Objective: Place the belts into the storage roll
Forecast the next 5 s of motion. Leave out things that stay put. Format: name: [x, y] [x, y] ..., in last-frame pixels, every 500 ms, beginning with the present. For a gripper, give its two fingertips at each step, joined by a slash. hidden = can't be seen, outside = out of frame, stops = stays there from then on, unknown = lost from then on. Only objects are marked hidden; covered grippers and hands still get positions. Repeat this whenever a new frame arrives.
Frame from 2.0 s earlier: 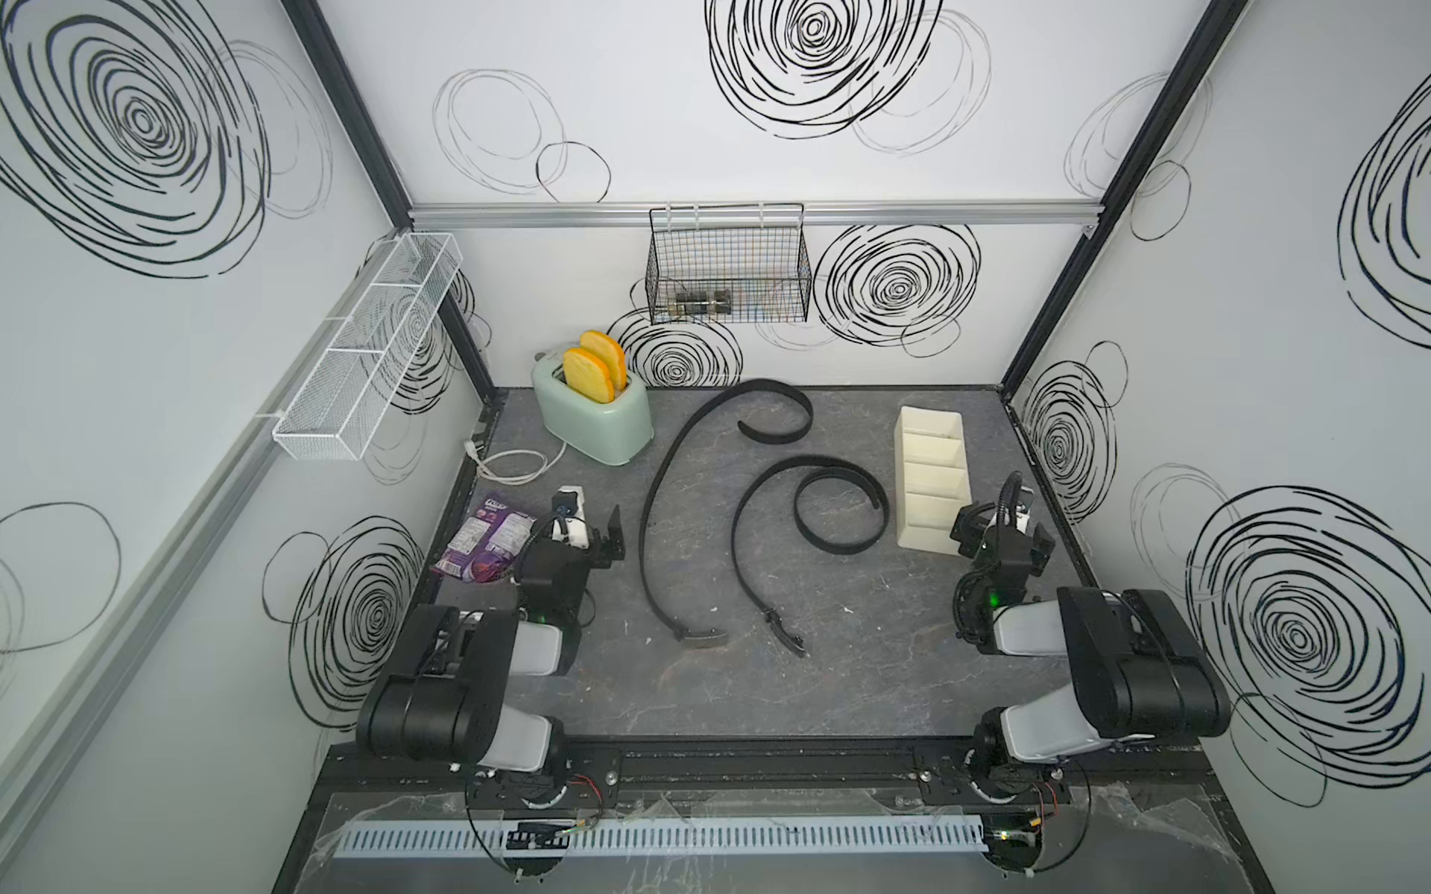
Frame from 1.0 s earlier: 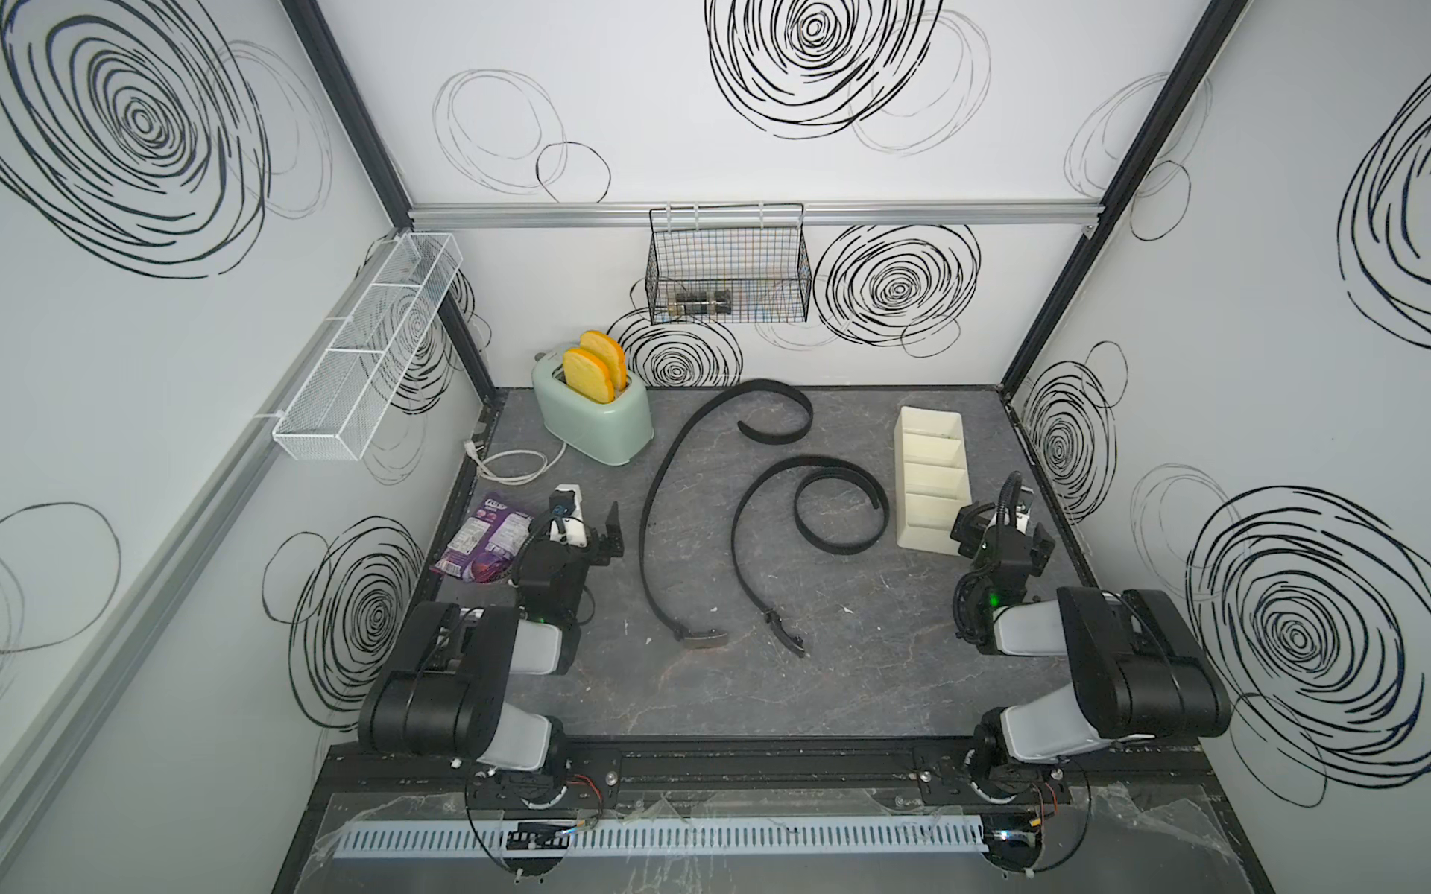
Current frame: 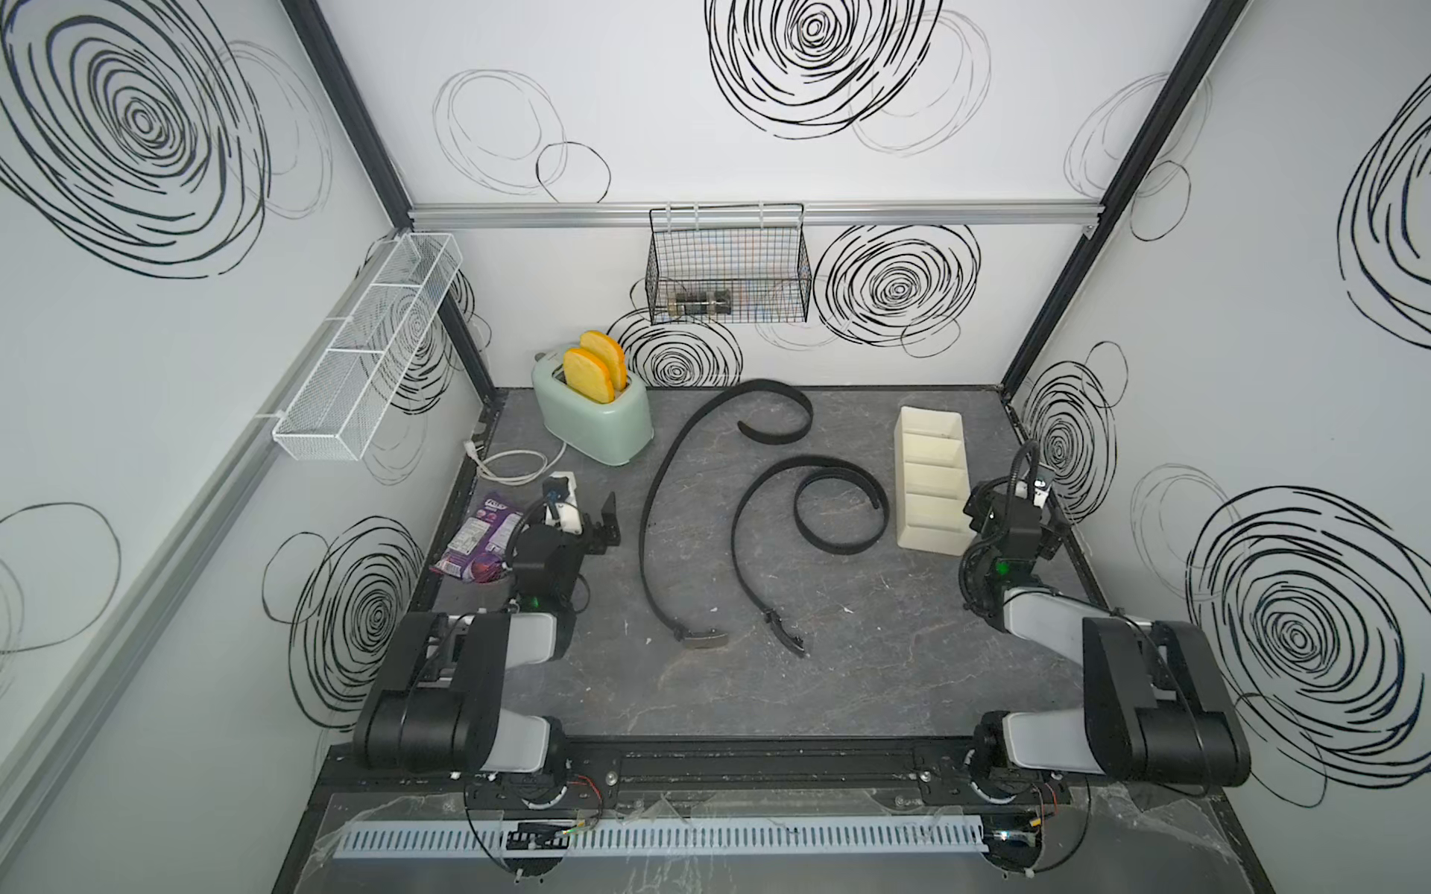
black belt with metal buckle: [807, 519] [807, 519] [807, 519] [807, 519] [806, 519] [799, 519] [782, 527] [760, 541] [749, 543] stops
left gripper: [552, 489]/[613, 492] [599, 463]/[618, 484] [685, 518]/[689, 551] [763, 582]/[767, 616] [777, 576]/[776, 609] [738, 581]/[731, 594] [708, 583]/[698, 587] [684, 582]/[673, 584] [671, 572]/[660, 577] [677, 571]/[666, 575] [665, 566]/[655, 570]
right gripper: [970, 496]/[993, 485] [974, 451]/[995, 433] [903, 454]/[917, 429] [866, 521]/[868, 494] [867, 531]/[869, 507] [853, 540]/[855, 515] [813, 539]/[817, 517] [756, 533]/[761, 513] [791, 512]/[785, 492] [784, 543]/[781, 528] [753, 550]/[747, 537]

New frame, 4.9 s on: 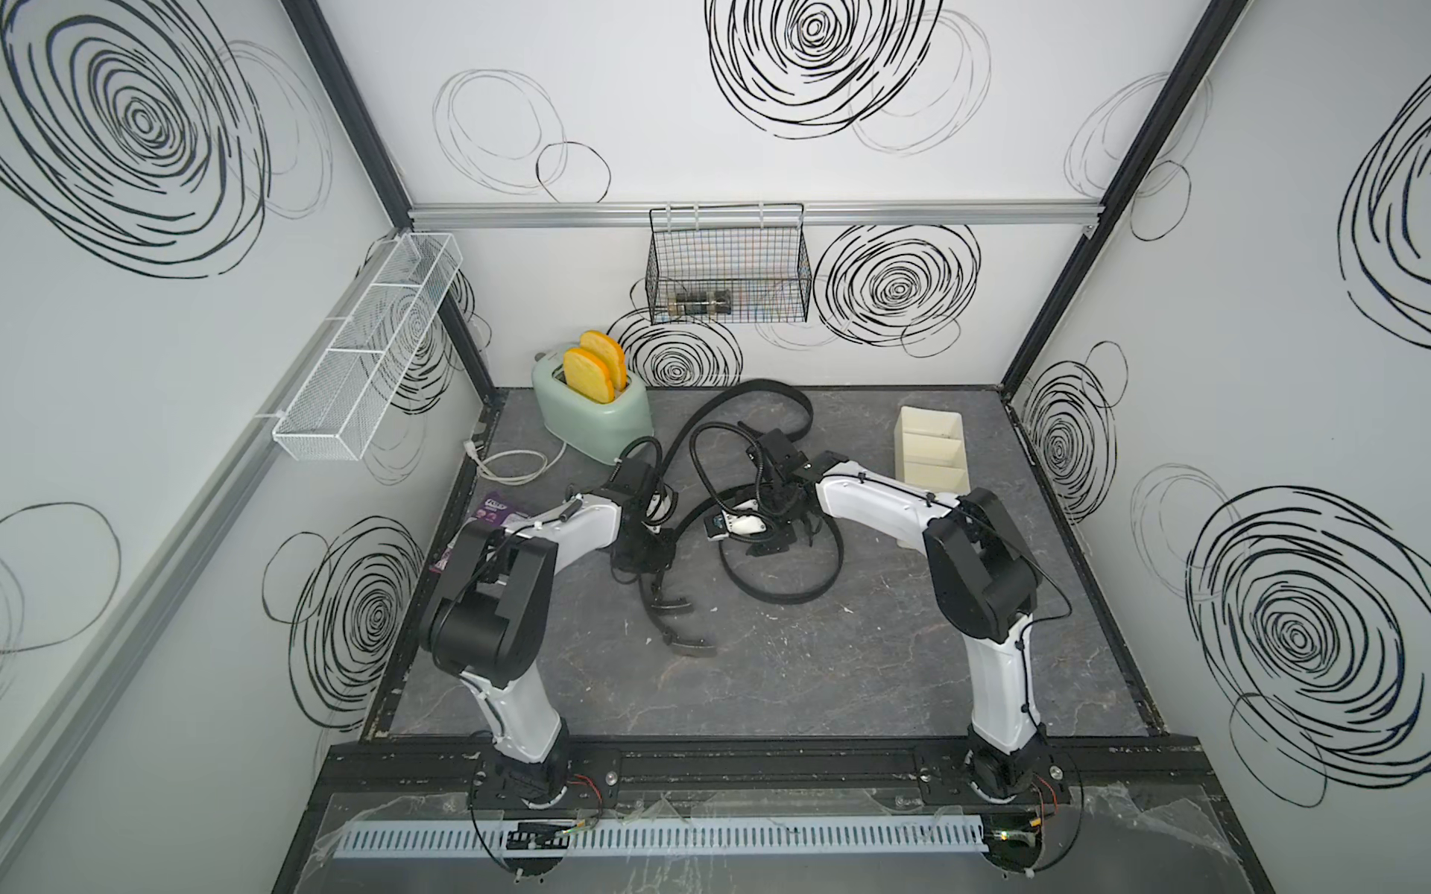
black belt with metal buckle: [749, 548] [749, 549] [745, 550] [746, 553] [749, 539] [762, 510] [775, 513] [789, 521] [797, 528] stops
left gripper: [664, 565]/[655, 570] [668, 567]/[657, 572] [669, 568]/[657, 572] [672, 569]/[661, 574] [680, 570]/[669, 574] [693, 568]/[682, 572] [712, 568]/[701, 574] [730, 573]/[719, 580] [748, 578]/[737, 586] stops
right gripper: [756, 552]/[749, 539] [745, 543]/[738, 529] [744, 536]/[736, 524] [759, 536]/[752, 525] [780, 521]/[767, 507] [818, 507]/[809, 494] [841, 524]/[832, 513] [852, 533]/[842, 523] [840, 523]/[829, 514] [826, 520]/[812, 511] [822, 519]/[809, 510]

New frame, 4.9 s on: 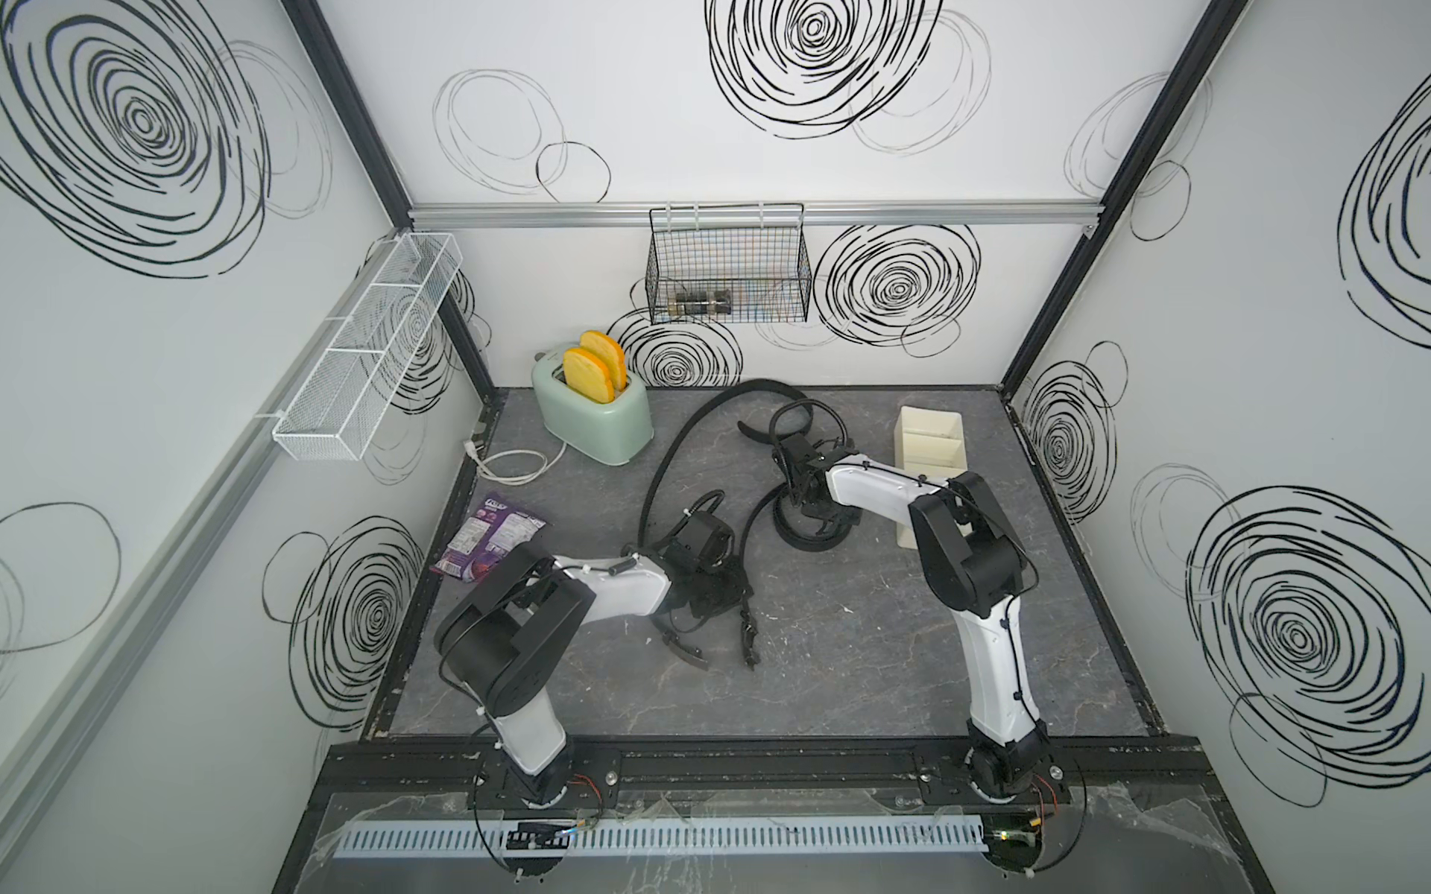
black belt with metal buckle: [796, 532] [798, 534] [798, 534] [787, 548] [782, 561] [803, 556] [809, 553] [808, 554] [806, 552] [805, 546] [797, 544]
left gripper: [747, 588]/[736, 599] [751, 557]/[747, 572] [755, 540]/[749, 555] [743, 546]/[737, 563] [741, 559]/[734, 577] [770, 567]/[763, 581] [783, 523]/[777, 542] [786, 500]/[778, 521] [783, 507]/[770, 525] [776, 511]/[763, 524] [766, 516]/[753, 526]
right gripper: [821, 519]/[807, 510] [827, 521]/[814, 512] [829, 521]/[816, 514] [816, 525]/[803, 517] [807, 527]/[794, 519] [820, 522]/[805, 514] [827, 521]/[811, 514] [830, 520]/[814, 513] [830, 520]/[815, 513] [838, 521]/[828, 509] [821, 579]/[811, 563]

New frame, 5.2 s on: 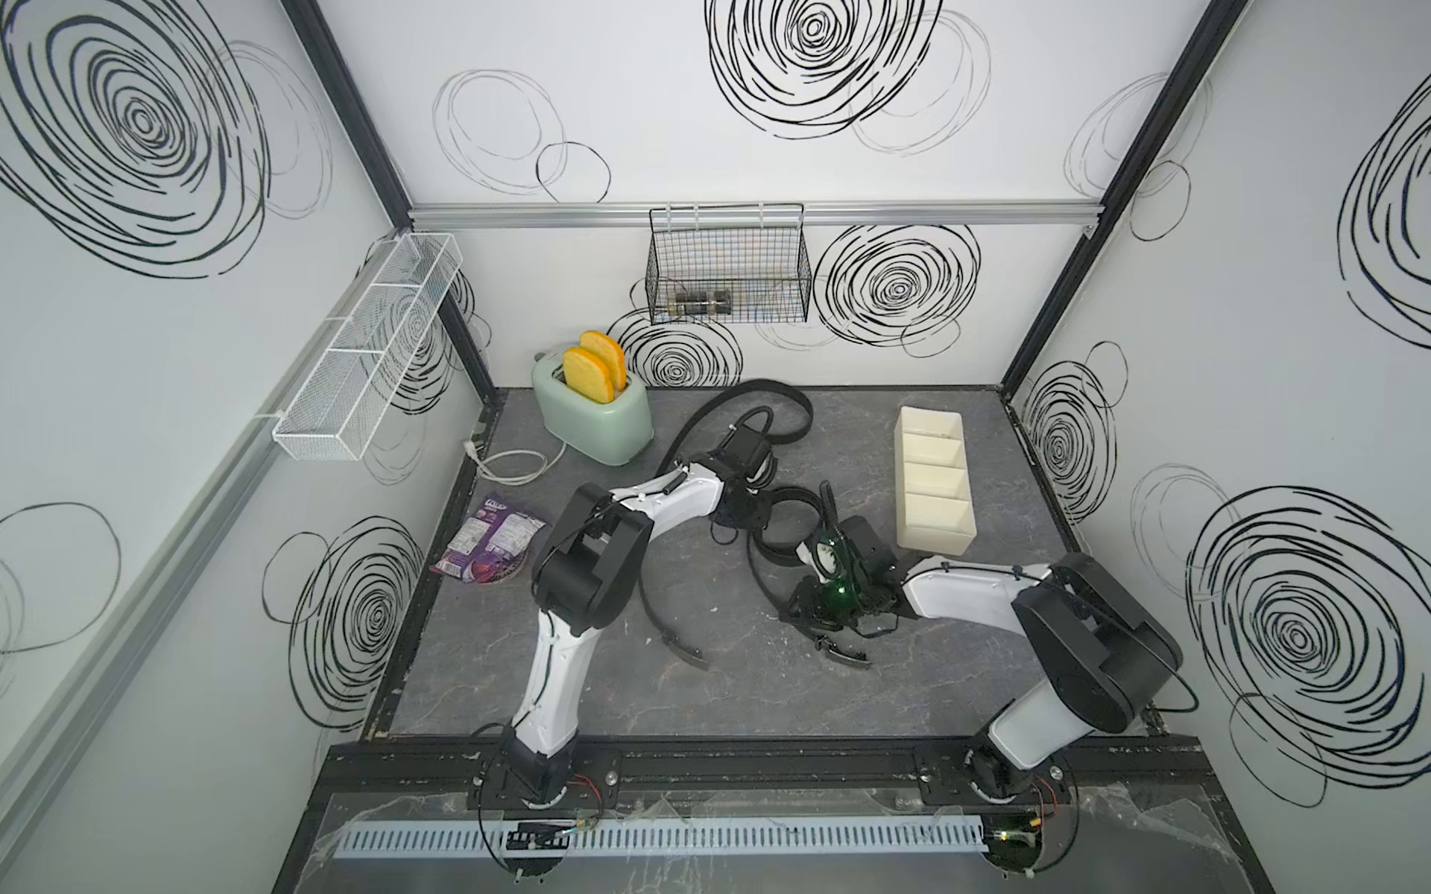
black belt with metal buckle: [791, 545] [792, 545] [787, 543] [785, 541] [784, 541] [780, 543] [780, 543] [780, 543] [782, 540] [781, 534] [766, 528]
left gripper: [760, 519]/[747, 527] [754, 526]/[740, 535] [754, 527]/[740, 536] [754, 527]/[740, 536] [753, 528]/[740, 537] [751, 530]/[738, 539] [749, 530]/[736, 539] [748, 530]/[735, 539] [746, 529]/[732, 538] [742, 517]/[729, 526] [726, 506]/[713, 515]
right gripper: [803, 624]/[791, 608] [832, 585]/[822, 568] [845, 582]/[830, 560] [829, 620]/[817, 584] [835, 625]/[818, 560] [828, 646]/[807, 587] [835, 628]/[822, 596] [842, 614]/[831, 587] [851, 607]/[840, 583] [871, 612]/[861, 590] [881, 620]/[870, 597]

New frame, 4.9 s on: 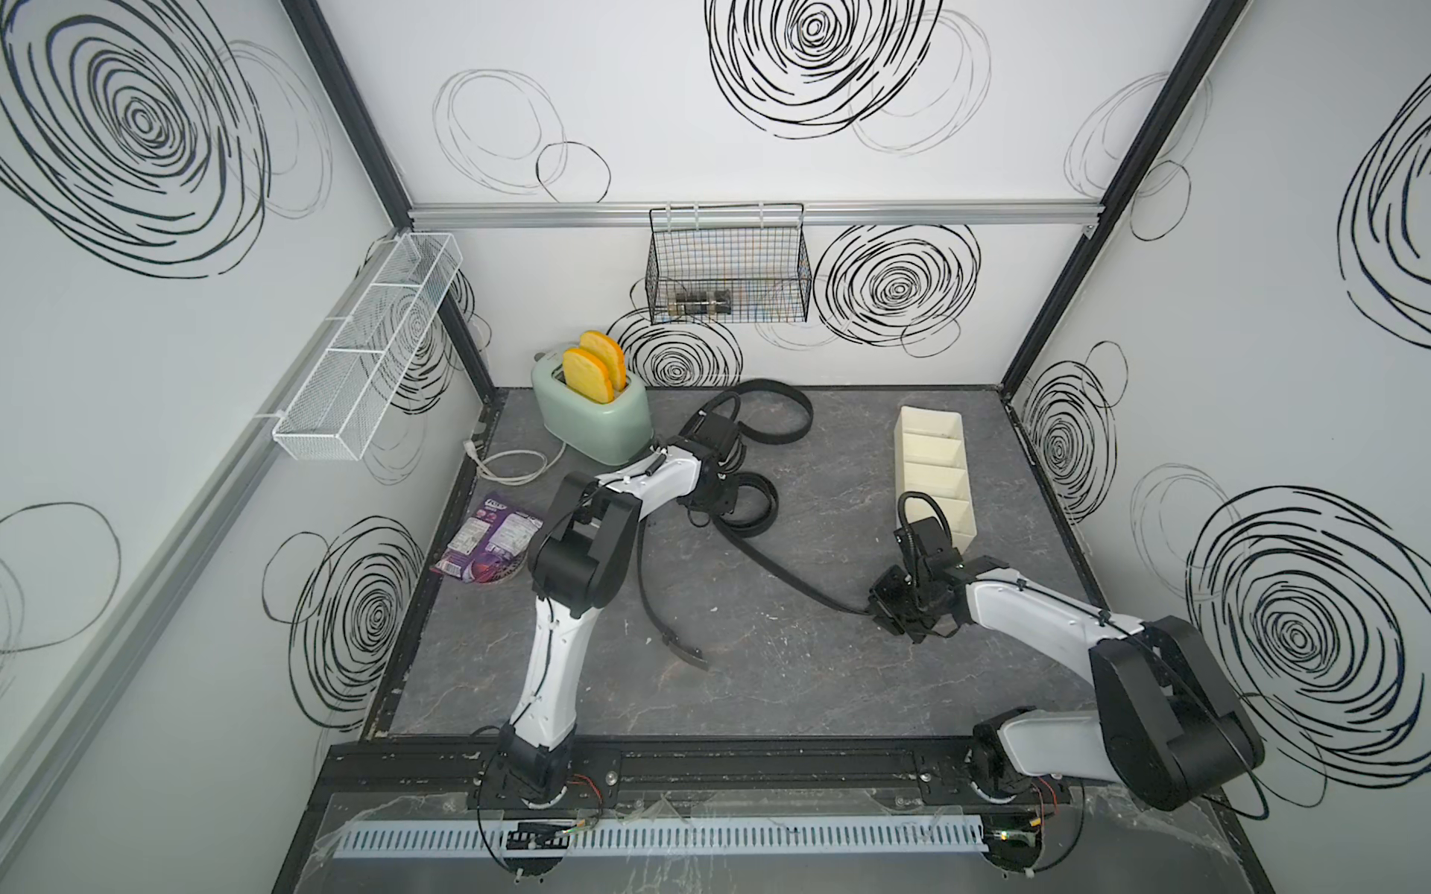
black belt with metal buckle: [767, 530] [765, 527] [767, 552] [766, 560] [783, 582] [796, 601] [794, 608] [796, 608] [805, 574] [808, 581] [813, 588]
left gripper: [727, 505]/[713, 514] [725, 512]/[711, 521] [728, 547]/[715, 554] [733, 558]/[720, 565] [759, 582]/[746, 589] [776, 599]/[760, 606] [776, 603]/[760, 610] [783, 608]/[767, 615] [712, 544]/[702, 569] [725, 548]/[712, 574] [741, 549]/[721, 576]
right gripper: [881, 624]/[870, 601] [879, 605]/[870, 583] [847, 533]/[834, 518] [819, 493]/[808, 477] [834, 573]/[823, 555] [832, 590]/[823, 570] [823, 599]/[812, 581] [821, 601]/[809, 583] [830, 578]/[816, 564] [833, 583]/[818, 571] [838, 586]/[822, 576]

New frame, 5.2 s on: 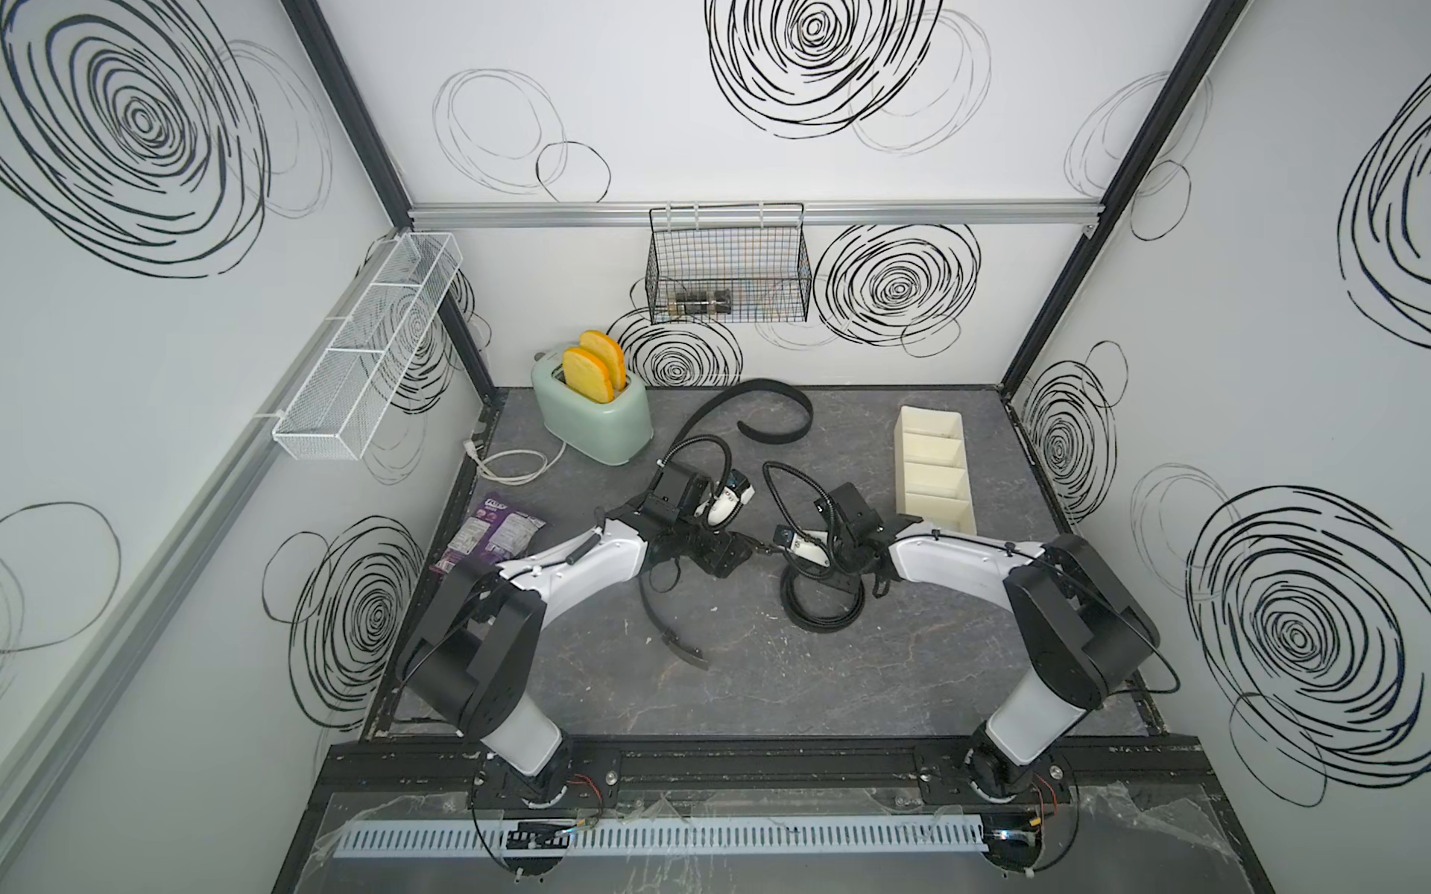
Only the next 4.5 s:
black belt with metal buckle: [816, 590] [823, 590] [823, 590] [822, 584] [822, 572] [827, 541] [823, 532] [813, 532] stops
left gripper: [749, 548]/[724, 574] [760, 552]/[736, 574] [771, 563]/[747, 583] [765, 561]/[744, 581] [752, 555]/[734, 576] [721, 542]/[705, 566] [745, 560]/[727, 585] [786, 585]/[769, 611] [793, 582]/[779, 608] [765, 550]/[756, 581]
right gripper: [843, 586]/[825, 577] [852, 583]/[834, 574] [852, 583]/[834, 574] [851, 576]/[834, 566] [855, 566]/[839, 555] [874, 548]/[860, 536] [867, 539]/[854, 528] [846, 542]/[833, 531] stops

